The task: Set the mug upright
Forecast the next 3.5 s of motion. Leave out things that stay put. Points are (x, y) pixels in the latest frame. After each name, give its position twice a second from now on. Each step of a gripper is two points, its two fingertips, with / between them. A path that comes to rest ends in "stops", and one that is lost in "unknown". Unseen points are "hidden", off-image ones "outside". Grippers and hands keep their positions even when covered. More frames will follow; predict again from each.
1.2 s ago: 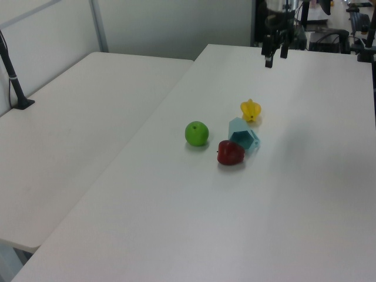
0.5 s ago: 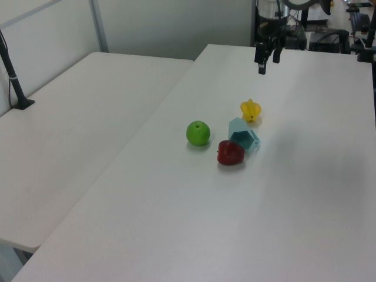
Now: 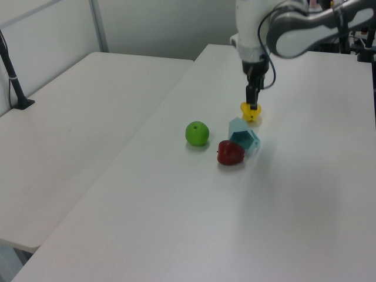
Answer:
light blue faceted mug: (243, 135) (243, 135) (242, 135) (238, 129) (234, 121) (232, 121) (231, 127) (231, 127)
robot gripper: (253, 109)/(251, 102) (242, 133)/(240, 127) (238, 137)/(239, 131) (237, 130)/(238, 124) (234, 117)/(233, 111) (235, 113)/(230, 107) (239, 109)/(239, 101) (255, 80)/(266, 71)

